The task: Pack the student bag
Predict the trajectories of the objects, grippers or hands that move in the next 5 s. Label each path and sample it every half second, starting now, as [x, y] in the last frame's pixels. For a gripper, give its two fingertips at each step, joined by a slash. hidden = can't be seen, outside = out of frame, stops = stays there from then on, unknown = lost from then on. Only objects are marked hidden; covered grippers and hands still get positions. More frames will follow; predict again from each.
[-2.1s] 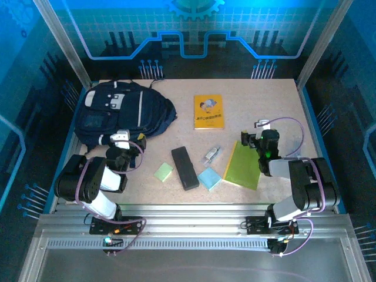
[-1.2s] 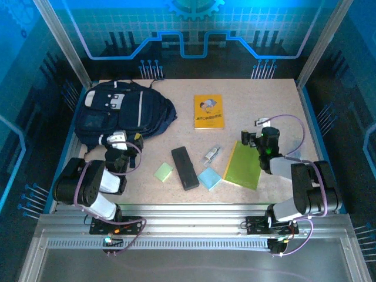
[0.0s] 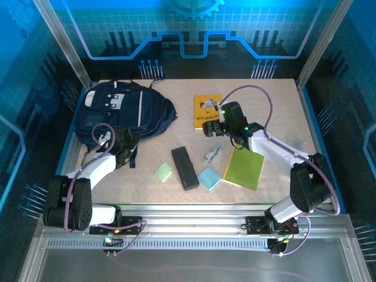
navy blue backpack: [122, 113] [122, 113] [123, 114] [124, 115] [130, 117] [157, 112] [174, 110] [179, 110] [182, 111] [185, 112] [188, 113]
black pencil case: [185, 168] [185, 168] [185, 168] [185, 168] [185, 168] [185, 168] [184, 169] [182, 170] [180, 171] [178, 172] [176, 173]
light green sticky note pad: [164, 172] [164, 172] [164, 172] [164, 172] [164, 172] [164, 172] [163, 172] [162, 173] [160, 174] [158, 175] [156, 176]
left gripper: [136, 134]/[137, 137] [134, 134]/[135, 140] [134, 133]/[135, 139] [134, 135]/[135, 138] [136, 138]/[137, 141] [150, 130]/[151, 133] [156, 121]/[156, 125] [153, 112]/[152, 118] [157, 106]/[155, 113] [162, 100]/[160, 108] [166, 96]/[163, 106]
right gripper: [204, 128]/[205, 131] [187, 126]/[188, 129] [175, 118]/[176, 122] [167, 111]/[169, 115] [170, 110]/[171, 113] [192, 119]/[193, 121] [204, 117]/[206, 121] [208, 107]/[213, 113] [209, 110]/[214, 117] [208, 116]/[215, 125] [210, 120]/[218, 129]

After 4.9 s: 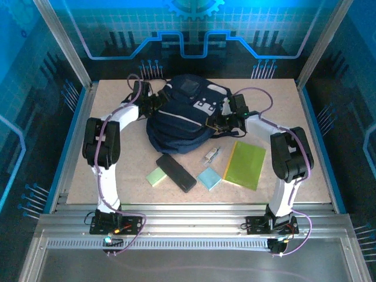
navy blue backpack: [187, 113] [189, 113] [191, 113] [193, 114] [198, 108] [197, 105] [190, 100] [187, 99] [186, 99] [188, 99] [187, 103]
left gripper: [166, 95]/[163, 105] [167, 100]/[163, 110] [176, 124]/[169, 136] [192, 135]/[181, 148] [181, 115]/[175, 126] [176, 107]/[170, 119] [183, 121]/[179, 128] [194, 123]/[191, 128] [193, 120]/[192, 123] [179, 125]/[179, 128] [167, 132]/[167, 134]
right gripper: [207, 121]/[215, 130] [218, 115]/[228, 124] [223, 115]/[231, 124] [225, 110]/[230, 118] [220, 117]/[227, 126] [211, 118]/[218, 127] [201, 112]/[209, 122] [198, 108]/[206, 119] [198, 107]/[206, 118] [202, 109]/[209, 119] [207, 107]/[216, 119]

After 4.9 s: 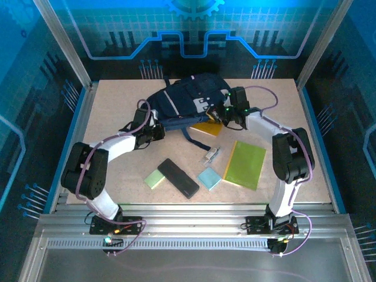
navy blue backpack: [188, 102] [184, 107] [188, 108] [190, 108] [188, 106] [174, 110] [167, 110] stops
left gripper: [163, 130]/[163, 133] [179, 137]/[179, 139] [188, 137]/[188, 140] [186, 137]/[186, 139] [167, 134]/[167, 137] [168, 135]/[168, 138] [183, 134]/[183, 136] [189, 135]/[189, 137] [183, 137]/[183, 139] [166, 134]/[166, 137] [164, 136]/[164, 140]
right gripper: [207, 110]/[214, 120] [207, 95]/[220, 112] [200, 115]/[209, 129] [196, 124]/[203, 136] [196, 118]/[204, 127] [196, 104]/[207, 116] [202, 108]/[217, 124] [199, 122]/[211, 135] [194, 126]/[200, 134] [197, 118]/[204, 126] [200, 103]/[212, 116]

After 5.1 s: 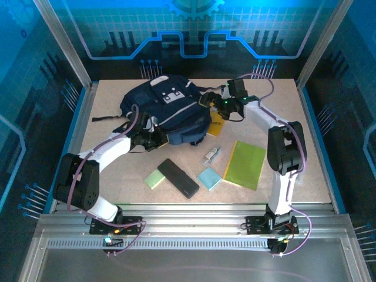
navy blue backpack: [167, 110] [173, 108] [173, 107] [173, 107] [163, 106] [152, 113] [141, 119] stops
yellow book: [211, 117] [214, 112] [216, 110] [215, 110] [214, 110] [214, 110] [214, 110] [214, 110] [214, 110] stops
left gripper: [166, 137]/[166, 141] [188, 131]/[188, 134] [184, 134]/[183, 138] [157, 131]/[154, 139] [150, 124]/[140, 139] [167, 116]/[158, 129] [184, 109]/[177, 119] [202, 104]/[195, 113] [212, 103]/[207, 110] [211, 106]/[206, 112] [210, 109]/[206, 114]
right gripper: [200, 99]/[214, 113] [200, 117]/[212, 136] [198, 127]/[205, 137] [196, 125]/[204, 134] [190, 122]/[197, 131] [201, 118]/[209, 127] [211, 114]/[221, 124] [217, 115]/[223, 122] [220, 116]/[223, 120] stops

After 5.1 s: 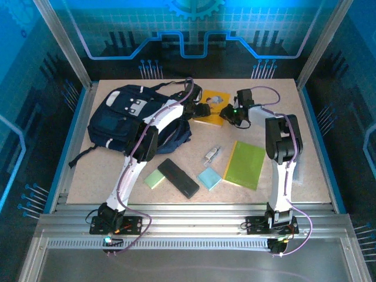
yellow book: [212, 107] [212, 107] [211, 107] [210, 108] [209, 109] [208, 110] [209, 110] [209, 111] [209, 106] [199, 98] [190, 102]
left gripper: [210, 109]/[206, 114] [209, 110]/[205, 115] [209, 110]/[205, 115] [207, 107]/[201, 113] [205, 103]/[198, 112] [203, 101]/[196, 110] [202, 104]/[198, 110] [201, 106]/[200, 110] [201, 102]/[200, 105] [194, 97]/[193, 101] [186, 105]/[185, 108]
right gripper: [220, 114]/[223, 119] [220, 113]/[223, 118] [219, 110]/[222, 114] [219, 109]/[221, 113] [218, 109]/[220, 112] [219, 109]/[221, 113] [220, 109]/[223, 116] [221, 110]/[225, 119] [221, 109]/[227, 127] [209, 111]/[216, 131] [197, 109]/[199, 127]

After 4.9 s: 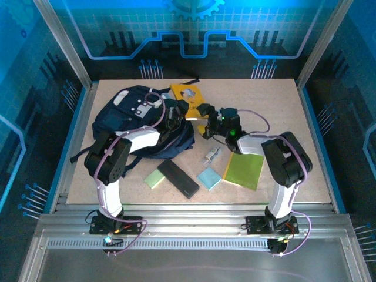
navy blue backpack: [143, 122] [143, 122] [143, 122] [143, 122] [143, 122] [148, 120] [166, 114] [177, 113] [178, 110] [176, 110] [175, 110]
yellow book: [190, 102] [190, 103] [205, 107] [220, 114] [222, 116] [226, 114] [231, 109] [228, 104] hidden hidden hidden
left gripper: [186, 105]/[185, 108] [186, 106]/[185, 109] [187, 105]/[183, 114] [180, 117]/[178, 122] [178, 124]/[176, 128] [178, 120]/[176, 123] [182, 97]/[181, 100] [191, 90]/[189, 93] [192, 86]/[191, 88] [190, 89]/[188, 92] [188, 92]/[186, 95]
right gripper: [197, 108]/[199, 129] [196, 110]/[197, 123] [211, 112]/[212, 117] [226, 117]/[228, 121] [229, 120]/[230, 123] [233, 118]/[234, 122] [237, 115]/[239, 118] [229, 110]/[231, 114] [203, 112]/[205, 115] [205, 107]/[210, 115] [210, 102]/[217, 115]

